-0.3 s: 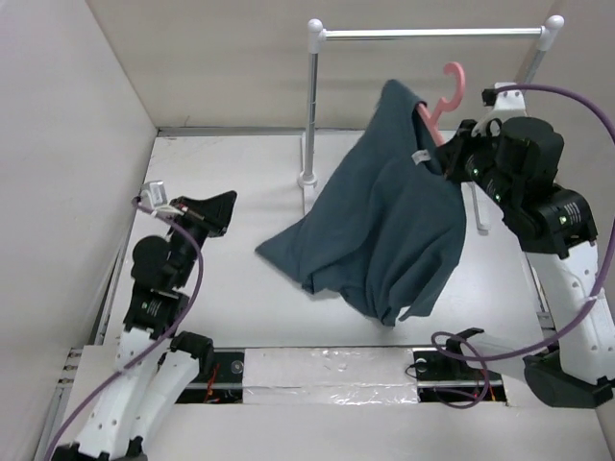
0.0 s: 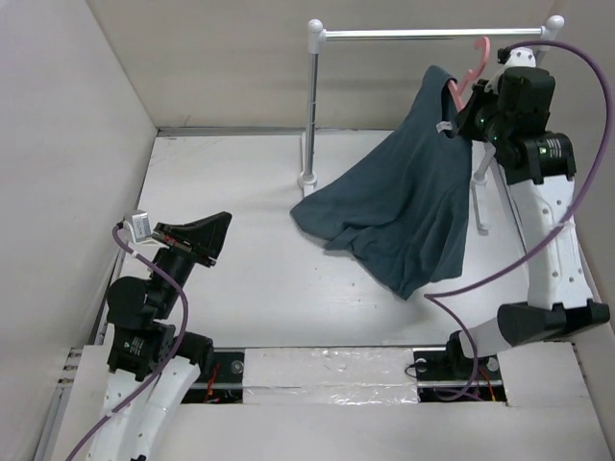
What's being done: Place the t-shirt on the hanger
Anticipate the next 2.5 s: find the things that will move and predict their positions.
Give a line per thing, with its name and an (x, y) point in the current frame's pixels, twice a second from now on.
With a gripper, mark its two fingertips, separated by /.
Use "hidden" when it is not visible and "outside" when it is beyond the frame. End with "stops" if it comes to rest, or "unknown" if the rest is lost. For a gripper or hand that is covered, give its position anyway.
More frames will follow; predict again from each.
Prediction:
dark teal t-shirt: (406, 200) (431, 177) (442, 162) (447, 160) (453, 157) (455, 155)
pink plastic hanger: (461, 86) (499, 67) (514, 62) stops
robot's left gripper: (227, 210)/(229, 211) (241, 223)/(243, 224) (243, 226)/(247, 227) (237, 223)/(253, 228) (233, 217)/(257, 222) (217, 222)/(244, 225)
robot's right gripper: (461, 115)/(462, 115) (497, 88)/(497, 89) (497, 92)/(497, 92) (484, 95)/(516, 112) (414, 165)/(438, 158) (377, 248)/(391, 220)

